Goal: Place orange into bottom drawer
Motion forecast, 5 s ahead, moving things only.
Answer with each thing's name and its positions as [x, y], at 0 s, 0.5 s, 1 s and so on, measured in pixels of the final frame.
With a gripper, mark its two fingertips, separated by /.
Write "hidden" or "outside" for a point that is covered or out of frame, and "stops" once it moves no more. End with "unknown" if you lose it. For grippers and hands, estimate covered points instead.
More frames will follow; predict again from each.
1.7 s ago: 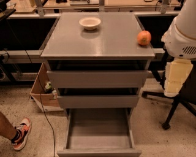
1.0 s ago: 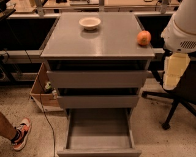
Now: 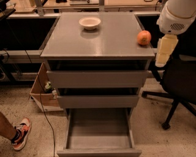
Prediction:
robot gripper: [160, 65]/[158, 58] [156, 58]/[155, 51] [152, 51]/[152, 44] [148, 46]/[149, 39] [145, 45]/[146, 38] [142, 45]/[143, 38] [140, 44]/[141, 37] [137, 44]/[139, 37] [136, 44]/[138, 36] [135, 45]/[137, 37] [134, 46]/[137, 37]

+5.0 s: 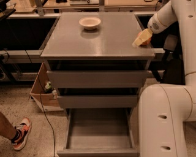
orange: [144, 38] [144, 38] [144, 38] [144, 38] [141, 40] [141, 40] [141, 40] [139, 39] [131, 36] [123, 36] [117, 36]
robot gripper: [134, 46]/[137, 37] [134, 46]/[137, 37] [135, 47]/[138, 37] [135, 48]/[138, 37] [136, 46]/[138, 38] [136, 46]/[138, 38] [136, 46]/[138, 38] [135, 45]/[136, 37] [128, 43]/[128, 33] [124, 44]/[120, 31] [119, 45]/[113, 30]

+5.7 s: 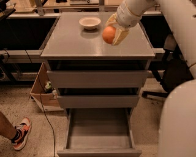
orange: [110, 35] [108, 35] [105, 40] [111, 59] [118, 77] [119, 79] [121, 83] [121, 97] [121, 102] [119, 107] [116, 113]
robot gripper: [114, 44]/[106, 28] [114, 45]/[101, 28] [111, 49]/[98, 33] [118, 66]/[102, 56] [127, 81]/[109, 76] [127, 83]/[110, 78] [130, 87]/[113, 81] [129, 100]/[113, 96] [129, 104]/[113, 100] [125, 112]/[112, 105] [121, 117]/[110, 109]

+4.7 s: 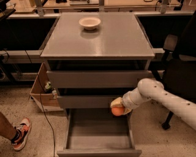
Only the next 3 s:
orange: [118, 109] [115, 114] [111, 119] [108, 124] [106, 127] stops
robot gripper: [123, 114]/[111, 106] [119, 119]/[109, 111] [115, 123]/[106, 116] [112, 128]/[104, 120] [109, 131]/[102, 123] stops

